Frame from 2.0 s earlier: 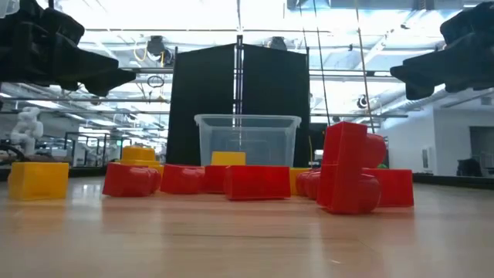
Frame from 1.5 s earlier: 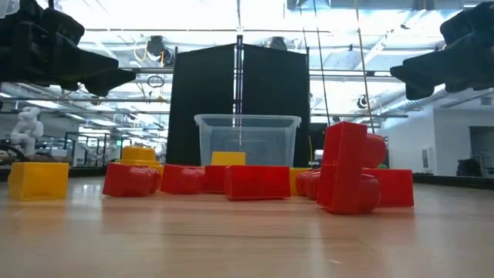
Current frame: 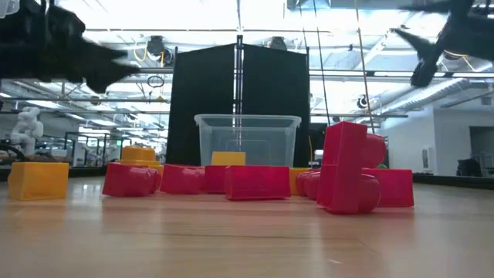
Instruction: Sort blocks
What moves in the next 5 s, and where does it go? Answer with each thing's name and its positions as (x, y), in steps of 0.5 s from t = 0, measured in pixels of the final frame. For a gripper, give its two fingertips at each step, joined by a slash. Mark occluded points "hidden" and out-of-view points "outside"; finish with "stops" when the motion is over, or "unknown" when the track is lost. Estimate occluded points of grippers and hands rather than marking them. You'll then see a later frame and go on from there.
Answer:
small green block: (375, 175) (375, 175) (375, 175) (375, 175) (375, 175) (375, 175) hidden hidden hidden hidden (289, 51)
robot's left gripper: (138, 63)/(126, 47) (119, 5)/outside (118, 21)/outside outside outside outside outside outside (127, 4)/outside (128, 4)/outside outside
robot's right gripper: (395, 6)/(387, 24) outside outside outside (376, 30)/(373, 38) (366, 85)/(353, 97) (385, 150)/(366, 152) (386, 194)/(367, 188) (388, 203)/(380, 200) (380, 183)/(376, 181) (309, 85)/(311, 90)

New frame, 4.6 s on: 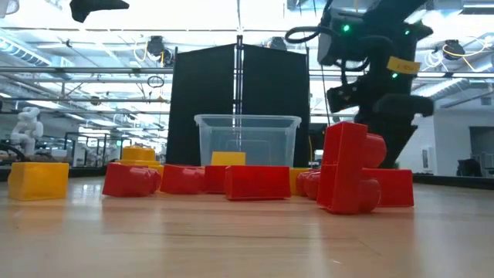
robot's left gripper: (127, 4)/outside outside (121, 7)/outside (121, 6)/outside (121, 7)/outside (117, 15)/outside (116, 17)/outside (111, 26)/outside (106, 33)/(100, 7) (96, 47)/(91, 26) (95, 48)/(91, 26)
robot's right gripper: (381, 174)/(378, 172) (280, 49)/(283, 57) outside outside outside outside outside (278, 4)/(291, 17) (314, 108)/(338, 103) (316, 167)/(345, 162) (309, 199)/(339, 200)

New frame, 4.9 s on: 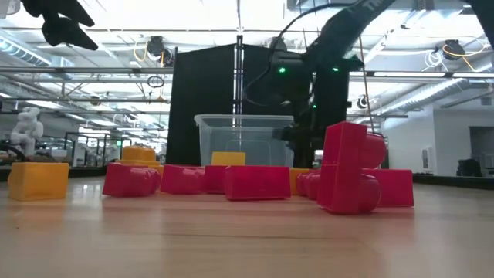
long green block: hidden hidden hidden (293, 81) (240, 58) (170, 21) hidden hidden hidden hidden hidden
yellow block: (228, 167) (221, 167) stops
robot's left gripper: (95, 47)/(91, 26) (96, 50)/(95, 29) (97, 51)/(98, 31) (98, 51)/(99, 33) (98, 51)/(100, 33) stops
robot's right gripper: (307, 194)/(337, 195) (329, 201)/(341, 200) (344, 160)/(355, 160) (292, 92)/(302, 100) (227, 62)/(235, 73) (140, 2)/(148, 18) outside outside outside outside outside

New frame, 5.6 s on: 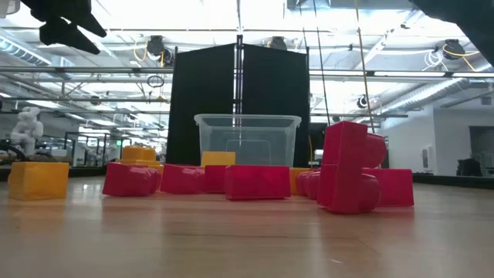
robot's right gripper: outside outside outside (328, 55)/(322, 64) (351, 133)/(343, 137) (359, 162)/(346, 162) (356, 184)/(346, 179) (351, 199)/(342, 193) (356, 206)/(352, 202) (329, 160)/(328, 161) (216, 14)/(222, 31)

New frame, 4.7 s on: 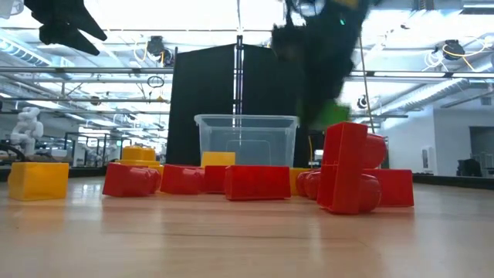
robot's right gripper: (300, 121)/(302, 126) outside outside outside outside outside outside outside outside outside (245, 19)/(246, 28)

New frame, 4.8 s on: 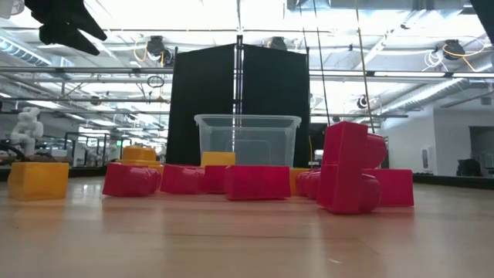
robot's right gripper: outside (251, 56)/(251, 65) (272, 106)/(276, 113) (293, 139)/(296, 140) (303, 173)/(304, 166) (291, 170)/(294, 163) (287, 168)/(288, 162) (285, 188)/(287, 181) (288, 188)/(290, 185) (284, 173)/(287, 172) (278, 126)/(282, 128)

